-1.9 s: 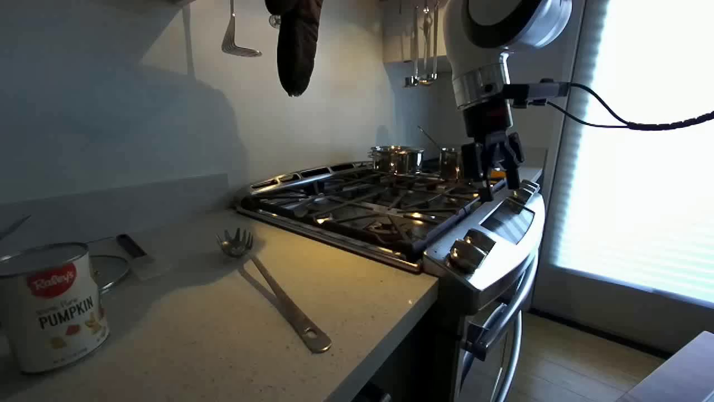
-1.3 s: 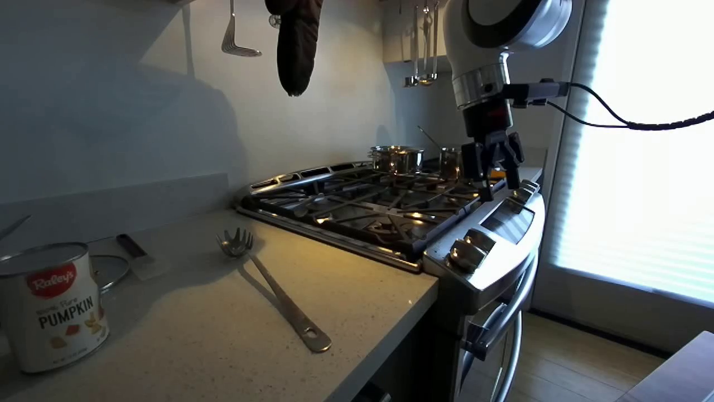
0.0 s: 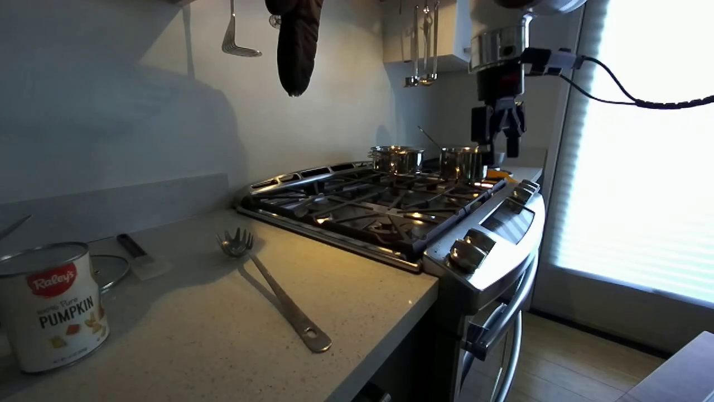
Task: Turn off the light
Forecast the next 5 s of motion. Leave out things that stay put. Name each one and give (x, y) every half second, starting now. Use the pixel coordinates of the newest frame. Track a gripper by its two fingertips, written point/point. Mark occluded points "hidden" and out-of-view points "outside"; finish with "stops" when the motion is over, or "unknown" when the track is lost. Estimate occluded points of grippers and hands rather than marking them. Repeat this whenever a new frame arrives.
gripper: (512, 159)/(489, 168) (533, 103)/(521, 107) (552, 30)/(542, 22) outside outside outside outside outside outside outside outside

